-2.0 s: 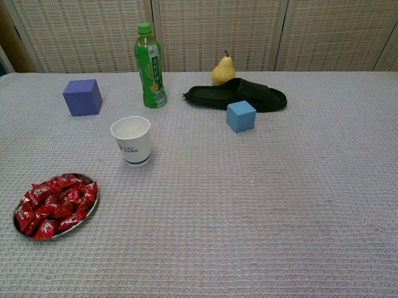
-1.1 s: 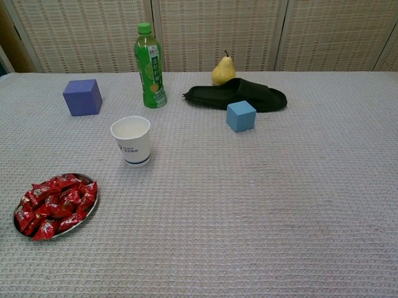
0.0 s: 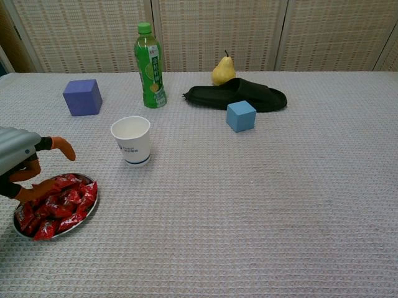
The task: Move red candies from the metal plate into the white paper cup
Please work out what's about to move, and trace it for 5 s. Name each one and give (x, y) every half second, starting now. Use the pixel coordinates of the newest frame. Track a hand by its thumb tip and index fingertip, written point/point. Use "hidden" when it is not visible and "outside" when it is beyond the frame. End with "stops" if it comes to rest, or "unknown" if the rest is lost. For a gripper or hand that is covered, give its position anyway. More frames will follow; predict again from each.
red wrapped candy: (65, 182) (65, 182) (64, 182) (62, 182) (56, 181) (59, 144) (88, 104) (134, 109) hidden hidden hidden
robot hand with orange fingertips: (53, 181)/(73, 159) (55, 189)/(73, 169) (58, 189)/(71, 176) (60, 189)/(69, 180) (58, 184)/(62, 180) (61, 148)/(65, 142) (90, 108)/(94, 101) (137, 114)/(141, 108) (135, 124)/(148, 105) (114, 131)/(134, 105) (77, 169)/(102, 142)

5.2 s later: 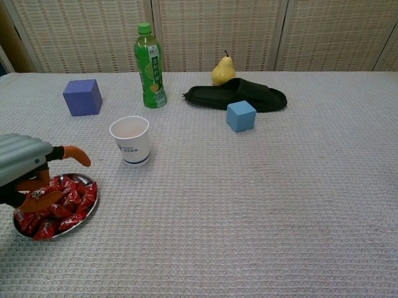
round metal plate: (56, 206) (56, 206) (56, 206) (56, 206) (56, 206) (57, 207) (56, 207) (56, 207) (60, 206) (64, 206) (64, 206)
red wrapped candy: (88, 197) (88, 197) (87, 199) (84, 204) (81, 208) (81, 209) (81, 210) (81, 210) (83, 209) (84, 212) (81, 215)
red wrapped candy: (70, 188) (69, 187) (67, 187) (64, 186) (62, 187) (61, 187) (60, 185) (61, 184) (67, 183) stops
red wrapped candy: (81, 189) (81, 189) (78, 189) (73, 190) (69, 190) (69, 190) (72, 187) (74, 186) (77, 186) (83, 186) (82, 187)
robot hand with orange fingertips: (62, 193)/(89, 165) (59, 207)/(87, 178) (62, 208)/(83, 187) (63, 208)/(78, 194) (62, 210)/(76, 198) (62, 208)/(74, 198) (62, 202)/(70, 196) (65, 199)/(70, 195) (72, 195)/(78, 197) (75, 188)/(80, 198) (72, 192)/(76, 197)

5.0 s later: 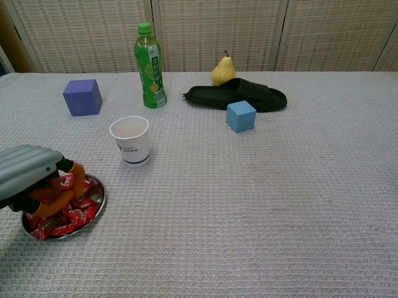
red wrapped candy: (81, 215) (81, 216) (81, 214) (79, 212) (78, 214) (77, 214) (73, 170) (106, 127) (133, 122) hidden hidden
robot hand with orange fingertips: (72, 192)/(76, 197) (63, 212)/(93, 179) (77, 221)/(95, 207) (75, 219)/(90, 208) (68, 218)/(87, 201) (69, 218)/(80, 208) (67, 174)/(77, 164) (102, 130)/(110, 123) (129, 126)/(135, 118) (130, 127)/(141, 113) (101, 151)/(122, 124)

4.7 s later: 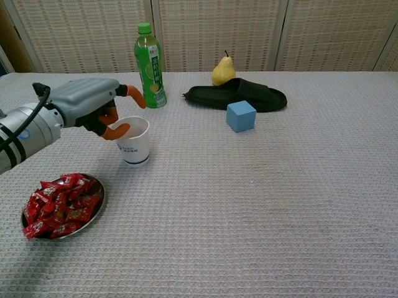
red wrapped candy: (70, 181) (70, 181) (66, 182) (62, 184) (60, 184) (60, 184) (55, 179) (51, 157) (79, 116) (121, 101) (130, 110)
red wrapped candy: (81, 188) (81, 188) (79, 189) (73, 192) (66, 193) (66, 193) (64, 191) (63, 185) (63, 181) stops
robot hand with orange fingertips: (129, 125)/(144, 107) (83, 168)/(107, 135) (62, 200)/(88, 168) (64, 209)/(86, 187) (63, 204)/(80, 192) (59, 191)/(79, 192) (53, 185)/(71, 192) (49, 162)/(69, 171) (77, 122)/(97, 132) (118, 106)/(134, 118) (127, 115)/(140, 126)

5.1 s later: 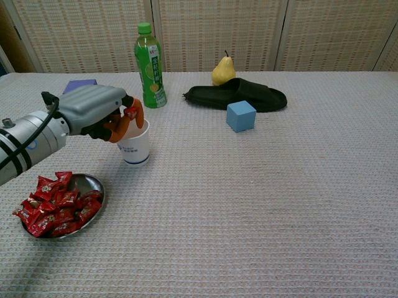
red wrapped candy: (131, 112) (132, 116) (136, 131) (138, 137) stops
red wrapped candy: (48, 188) (48, 188) (48, 188) (48, 188) (48, 188) (47, 192) (47, 191) (43, 177) (65, 127) (103, 106) (127, 112)
red wrapped candy: (63, 181) (63, 181) (63, 181) (63, 181) (63, 181) (45, 184) (41, 186) stops
robot hand with orange fingertips: (127, 117)/(140, 127) (130, 123)/(141, 125) (115, 124)/(132, 105) (67, 165)/(92, 131) (49, 198)/(74, 164) (46, 204)/(62, 184) (46, 198)/(57, 188) (39, 178)/(53, 182) (61, 130)/(76, 138) (99, 109)/(113, 117) (124, 114)/(135, 119)

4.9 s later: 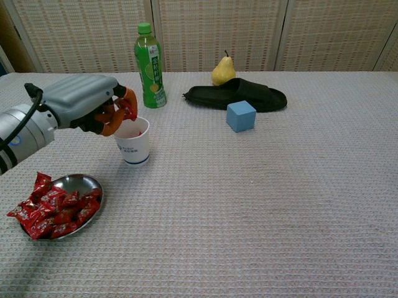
round metal plate: (62, 207) (62, 207) (62, 207) (62, 207) (62, 207) (61, 206) (55, 211) (52, 215) stops
red wrapped candy: (126, 108) (132, 130) (136, 135) stops
red wrapped candy: (42, 184) (42, 184) (42, 184) (42, 184) (42, 184) (41, 185) (40, 187) (38, 186) (41, 172) (73, 137) (117, 114)
robot hand with orange fingertips: (122, 110)/(134, 118) (130, 129)/(140, 121) (119, 127)/(136, 107) (58, 172)/(81, 142) (44, 190)/(66, 163) (38, 197)/(57, 175) (38, 197)/(50, 182) (37, 196)/(45, 184) (40, 180)/(47, 170) (73, 145)/(78, 135) (117, 121)/(121, 112)

